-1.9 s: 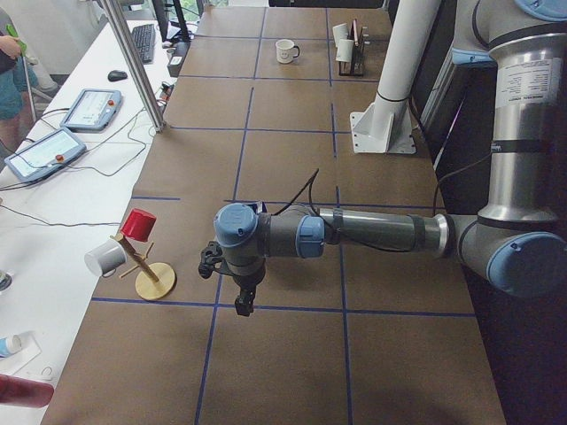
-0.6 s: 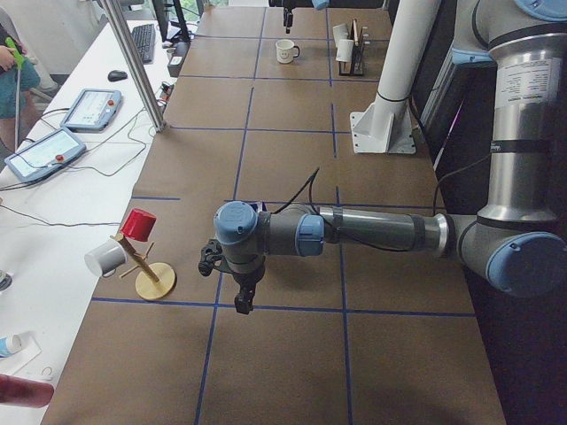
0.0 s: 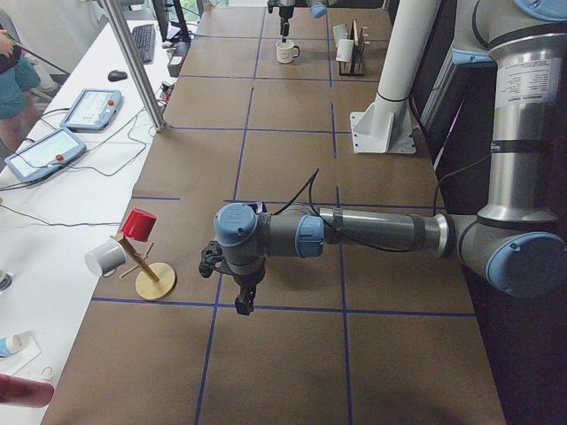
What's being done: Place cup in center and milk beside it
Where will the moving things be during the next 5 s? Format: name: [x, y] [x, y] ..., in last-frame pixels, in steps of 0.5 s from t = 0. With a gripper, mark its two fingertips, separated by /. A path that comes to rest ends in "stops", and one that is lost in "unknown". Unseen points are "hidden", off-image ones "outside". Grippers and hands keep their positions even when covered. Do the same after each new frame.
white mug with dark handle: [286, 51] [286, 51] [285, 53] [281, 63] [273, 82] [266, 101] [263, 112] stops
robot's left gripper: [250, 309]/[260, 278] [250, 310]/[260, 279] [250, 309]/[260, 278] [249, 308]/[259, 277] [250, 303]/[261, 274] [250, 303]/[261, 273] [250, 303]/[261, 273] [250, 302]/[261, 272] [245, 298]/[257, 269] [225, 282]/[240, 255] [222, 262]/[236, 235]
robot's right gripper: [284, 44]/[283, 37] [286, 49]/[285, 43] [285, 50]/[285, 49] [275, 52]/[275, 52] [269, 79]/[269, 79] [266, 99]/[266, 99] [264, 109]/[264, 109] [264, 112]/[265, 110] [257, 96]/[261, 86] [249, 49]/[250, 38] [259, 18]/[256, 9]

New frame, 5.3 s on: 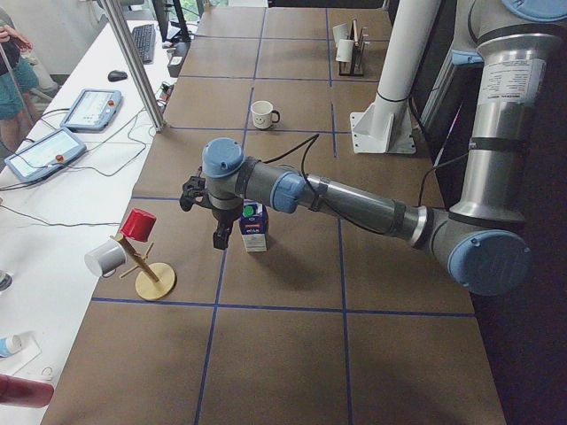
blue and white milk carton: [254, 227] [254, 227] [254, 227] [254, 226] [254, 225] [252, 219] [251, 177] [251, 135] [254, 124] [259, 122] [260, 121]
robot's left gripper: [224, 246]/[235, 219] [241, 214]/[244, 189] [248, 213]/[250, 189] [252, 222]/[254, 200] [253, 228]/[256, 207] [250, 215]/[251, 206] [238, 168]/[239, 160] [246, 127]/[247, 121] [258, 115]/[259, 109] [258, 115]/[260, 109] [255, 114]/[258, 101]
robot's right gripper: [270, 9]/[266, 1] [281, 8]/[277, 1] stops

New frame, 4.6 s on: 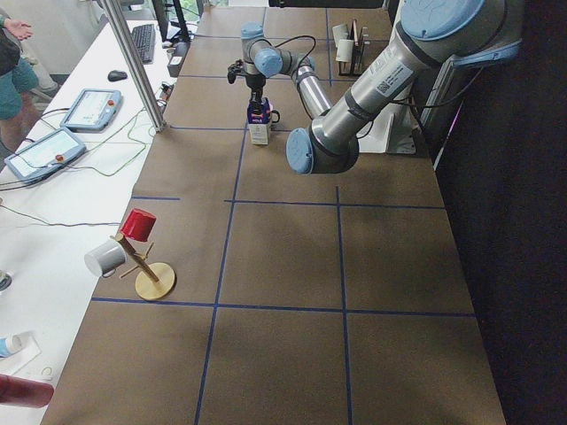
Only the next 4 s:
robot's left gripper: [258, 115]/[260, 109] [252, 112]/[256, 99] [233, 122]/[241, 107] [206, 183]/[220, 163] [223, 262]/[236, 234] [253, 296]/[261, 265] [262, 309]/[271, 278] stops

